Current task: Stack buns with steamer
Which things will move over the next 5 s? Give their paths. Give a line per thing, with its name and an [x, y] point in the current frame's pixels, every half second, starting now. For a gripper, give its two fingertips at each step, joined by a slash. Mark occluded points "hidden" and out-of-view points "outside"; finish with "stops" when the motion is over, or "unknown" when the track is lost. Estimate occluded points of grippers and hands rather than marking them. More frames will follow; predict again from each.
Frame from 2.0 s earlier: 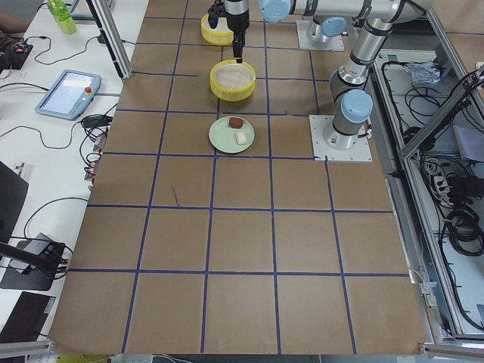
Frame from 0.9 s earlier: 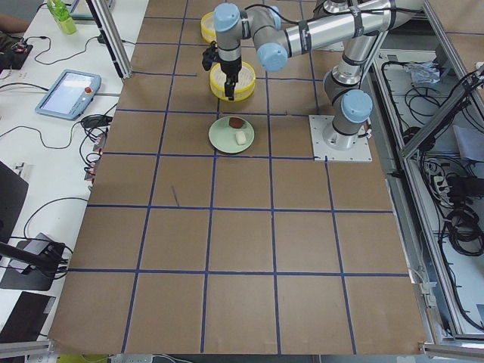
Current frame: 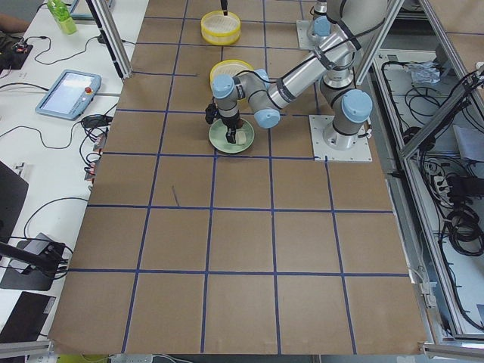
white bun: [240, 138] [237, 130] [233, 122] [230, 105] [226, 81] [223, 76] hidden hidden hidden hidden hidden
yellow steamer basket: [220, 29] [220, 29] [220, 29] [220, 26] [219, 22] [219, 23] [219, 36] [220, 54] [226, 65] stops
robot's left gripper: [233, 143]/[236, 128] [239, 145]/[240, 141] [231, 130]/[231, 129] [223, 85]/[223, 84] [224, 69]/[223, 65] [227, 74]/[222, 62] [220, 94]/[219, 79] [231, 120]/[232, 106] [234, 133]/[234, 119] stops
robot's right gripper: [225, 19]/[225, 10] [222, 18]/[223, 9] [221, 22]/[221, 17] [221, 21]/[221, 21] [220, 11]/[220, 10] [222, 14]/[222, 13] [222, 29]/[222, 28] [225, 48]/[225, 47] [228, 57]/[228, 56] stops

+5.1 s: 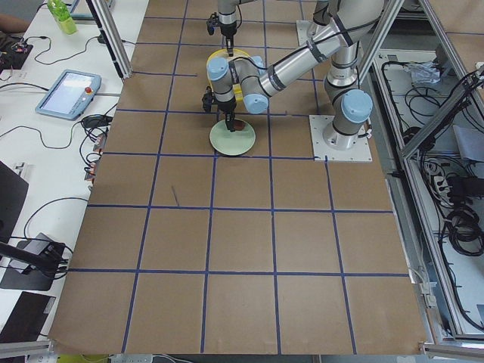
brown bun: [237, 125] [239, 126] [239, 126] [238, 123] [236, 120] [236, 106] [235, 86] [235, 66] [230, 61] stops
robot's left gripper: [233, 131]/[233, 118] [234, 131]/[234, 124] [234, 127]/[234, 126] [233, 124]/[233, 123] [232, 120]/[231, 119] [229, 116]/[229, 115] [226, 96]/[226, 95] [231, 65]/[231, 64] [231, 64]/[229, 55] [215, 66]/[219, 51] [227, 58]/[230, 41]
robot's right gripper: [231, 59]/[231, 58] [232, 59]/[232, 58] [233, 61]/[233, 59] [224, 36]/[227, 26] outside outside stops

